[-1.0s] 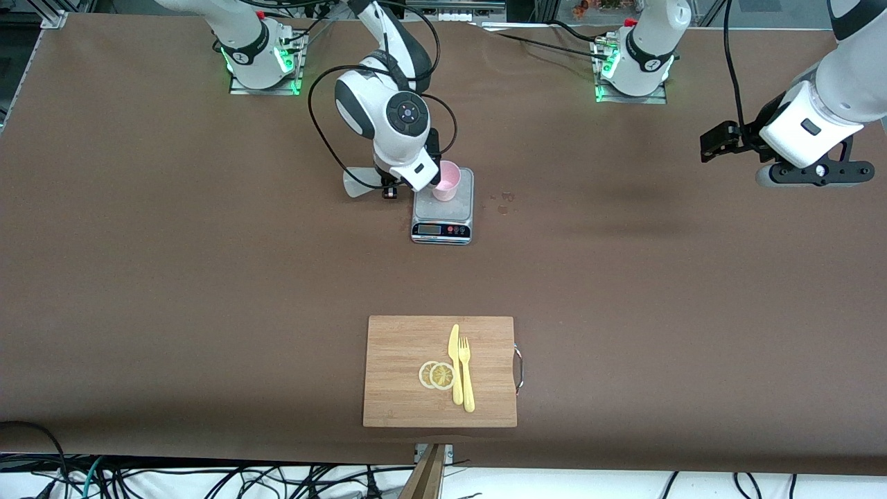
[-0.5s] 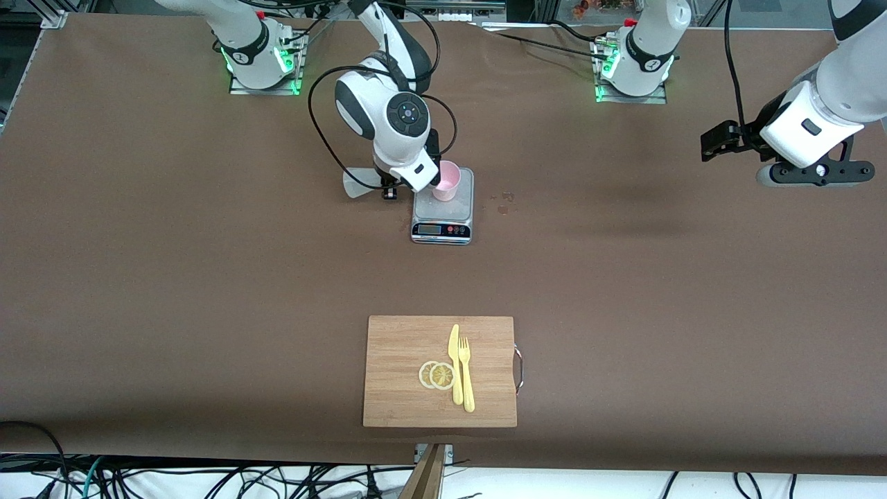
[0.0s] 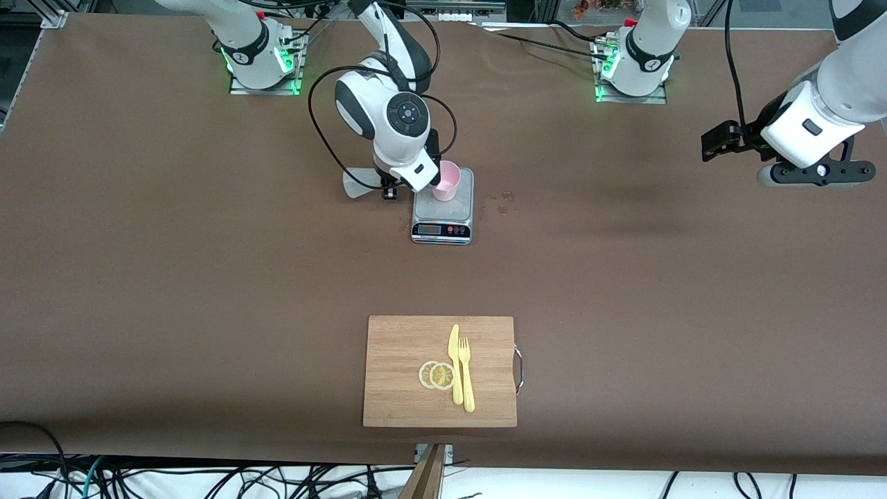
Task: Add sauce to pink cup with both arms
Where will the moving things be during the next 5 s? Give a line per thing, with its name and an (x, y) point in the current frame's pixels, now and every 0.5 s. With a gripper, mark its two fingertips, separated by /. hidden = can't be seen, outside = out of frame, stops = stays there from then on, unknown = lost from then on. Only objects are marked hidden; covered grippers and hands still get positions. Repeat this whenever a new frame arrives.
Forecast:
clear sauce bottle with orange cap: (387, 177) (385, 178) (348, 181) (310, 184) (273, 187) (248, 197) (231, 206) (242, 216) (246, 221) stops
robot's right gripper: (384, 189)/(384, 177) (384, 189)/(384, 178) (368, 201)/(369, 189) (325, 199)/(325, 185) (273, 199)/(271, 185) (237, 197)/(233, 184) (246, 210)/(242, 197) (256, 217)/(252, 205) (264, 221)/(260, 210) (264, 226)/(258, 210) (256, 235)/(246, 204)

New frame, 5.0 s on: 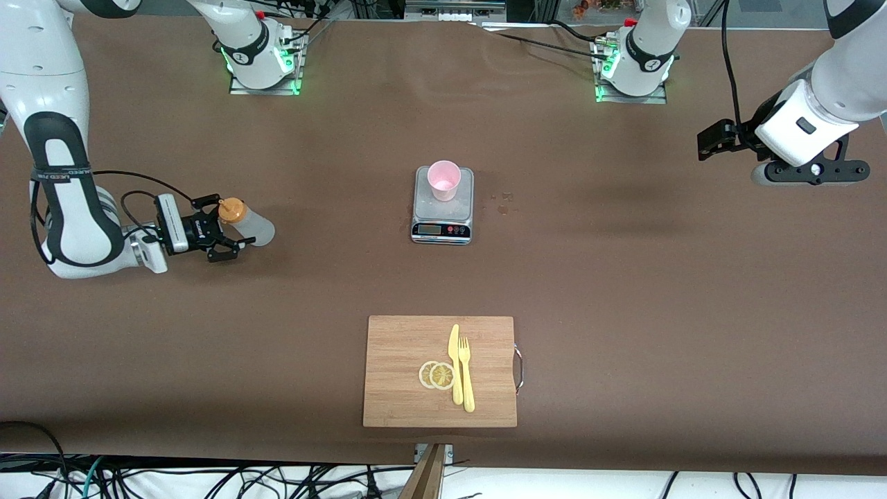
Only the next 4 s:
robot's right gripper: (255, 236)/(244, 205) (218, 238)/(207, 204) (153, 219)/(141, 179) (123, 198)/(127, 149) (83, 180)/(120, 140) (78, 177)/(128, 152) (71, 157)/(126, 141) (55, 154)/(113, 141) (56, 156)/(114, 142)

